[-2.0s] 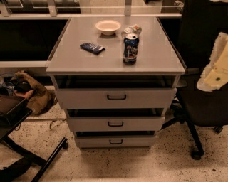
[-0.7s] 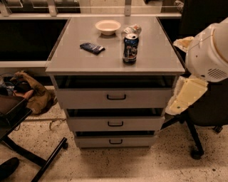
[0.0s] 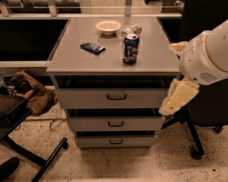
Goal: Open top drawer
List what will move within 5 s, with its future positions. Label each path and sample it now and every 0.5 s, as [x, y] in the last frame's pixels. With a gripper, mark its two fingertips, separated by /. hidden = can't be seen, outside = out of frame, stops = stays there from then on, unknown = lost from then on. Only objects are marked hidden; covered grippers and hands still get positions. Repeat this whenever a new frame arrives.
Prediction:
white robot gripper with yellow fingers: [169, 47]/[161, 112] [151, 61]/[141, 117] [145, 66]/[133, 118] [140, 72]/[129, 122] [134, 84]/[125, 129] [132, 89]/[124, 131] [133, 89]/[124, 127] [130, 86]/[120, 124] [127, 85]/[118, 123] [124, 84]/[116, 122] [125, 83]/[116, 121]

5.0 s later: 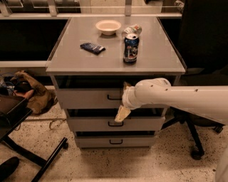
gray drawer with black handle: [116, 92] [116, 92] [116, 93] [116, 94] [116, 96] [116, 96] [116, 97] [116, 100] stops
white robot gripper with yellow fingers: [125, 83]/[116, 121] [125, 83]/[117, 121] [124, 84]/[117, 122] [124, 85]/[117, 125] [126, 91]/[120, 132] [126, 91]/[120, 133] [124, 93]/[119, 136] [121, 96]/[118, 139] [121, 92]/[118, 135] [118, 90]/[115, 132] [116, 92]/[115, 133]

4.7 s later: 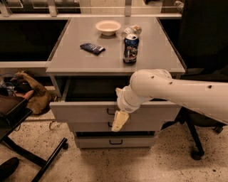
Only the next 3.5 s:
gray drawer with black handle: [116, 100] [116, 100] [116, 101] [117, 104] [117, 105] [117, 105] [117, 108] [116, 109]
white robot gripper with yellow fingers: [117, 89]/[114, 130] [116, 93]/[115, 135] [115, 98]/[116, 139] [116, 105]/[118, 148] [118, 108]/[119, 154] [118, 108]/[120, 156] [123, 112]/[124, 163] [128, 116]/[129, 170]

